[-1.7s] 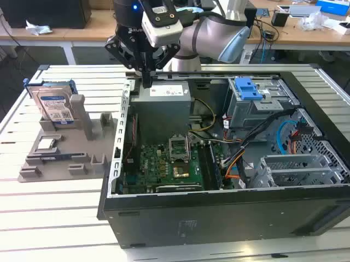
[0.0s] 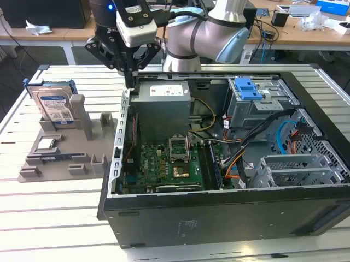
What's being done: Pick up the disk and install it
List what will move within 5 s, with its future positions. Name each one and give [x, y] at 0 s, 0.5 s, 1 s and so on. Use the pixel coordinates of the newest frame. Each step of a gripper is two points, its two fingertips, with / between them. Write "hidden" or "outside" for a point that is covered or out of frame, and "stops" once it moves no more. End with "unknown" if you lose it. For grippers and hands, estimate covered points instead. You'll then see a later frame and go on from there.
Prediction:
black two-finger gripper: [128, 88]/[132, 88] [114, 87]/[118, 87] [101, 87]/[105, 87] [87, 87]/[91, 87] [72, 86]/[77, 86] [60, 84]/[64, 84] [48, 82]/[53, 81] [37, 80]/[41, 79] [27, 78]/[31, 77] [18, 76]/[22, 76] [16, 76]/[20, 75]

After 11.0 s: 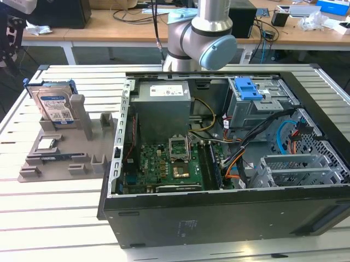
black two-finger gripper: [13, 76]/[16, 74] [13, 76]/[16, 74] [12, 76]/[16, 74] [12, 76]/[15, 74] [12, 77]/[15, 73] [10, 77]/[16, 72] [9, 78]/[17, 70] [8, 79]/[19, 69] [9, 79]/[20, 68] [11, 78]/[22, 67] [16, 79]/[27, 68]

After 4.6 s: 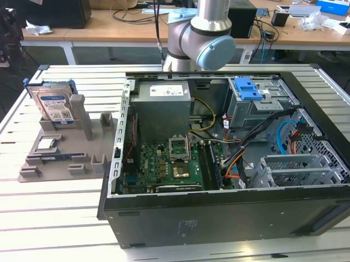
black two-finger gripper: [11, 78]/[23, 67] [17, 79]/[28, 68] [23, 81]/[33, 71] [31, 83]/[39, 74] [33, 85]/[41, 76] [35, 88]/[43, 78] [38, 91]/[45, 81] [40, 96]/[48, 86] [43, 100]/[50, 90] [44, 102]/[50, 93] [44, 102]/[49, 94]

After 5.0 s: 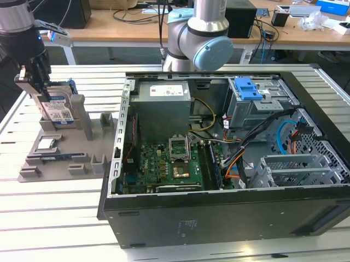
hard drive in blue caddy: [55, 104] [55, 104] [55, 104] [55, 103] [55, 102] [53, 99] [51, 93] [49, 88] [47, 82] [45, 76] [41, 66]
black two-finger gripper: [44, 102]/[49, 94] [44, 102]/[49, 95] [44, 102]/[49, 96] [44, 101]/[49, 95] [44, 101]/[48, 95] [42, 97]/[46, 91] [39, 91]/[44, 84] [36, 84]/[41, 78] [33, 78]/[38, 72] [29, 71]/[34, 65] [23, 59]/[29, 53]

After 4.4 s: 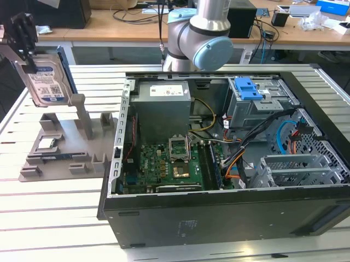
hard drive in blue caddy: [45, 78] [42, 68] [38, 57] [34, 47] [30, 36] [27, 28] [24, 21] [25, 19] [28, 19] [43, 19] [57, 18]
black two-finger gripper: [30, 73]/[36, 67] [24, 61]/[30, 55] [18, 49]/[24, 43] [12, 37]/[18, 31] [6, 25]/[13, 19] outside outside outside outside outside outside

